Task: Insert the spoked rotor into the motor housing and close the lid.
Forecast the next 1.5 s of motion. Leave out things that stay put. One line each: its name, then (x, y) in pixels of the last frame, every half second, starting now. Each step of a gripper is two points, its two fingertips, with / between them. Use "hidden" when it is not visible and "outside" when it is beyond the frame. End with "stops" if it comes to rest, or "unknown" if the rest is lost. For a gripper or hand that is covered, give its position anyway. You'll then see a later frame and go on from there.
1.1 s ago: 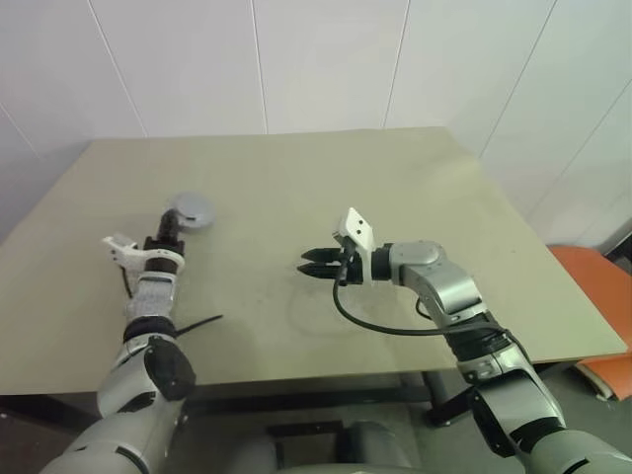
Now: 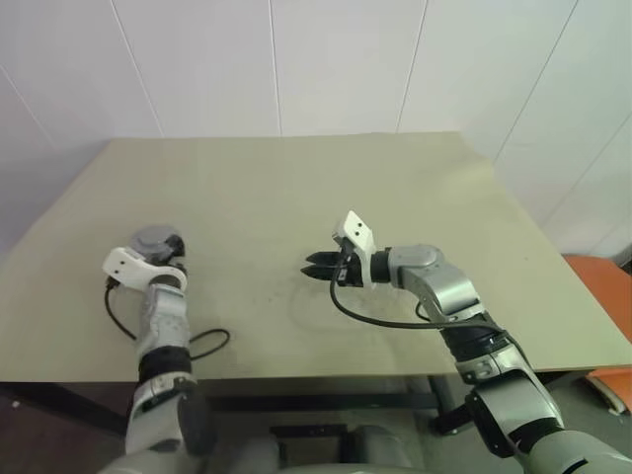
left gripper: (170, 239)/(178, 237) (205, 242)/(223, 247) (242, 237)/(265, 250) (276, 232)/(303, 251)
right gripper: (300, 271)/(305, 259) (314, 259)/(326, 247) (330, 245)/(352, 232) (352, 230)/(382, 216)

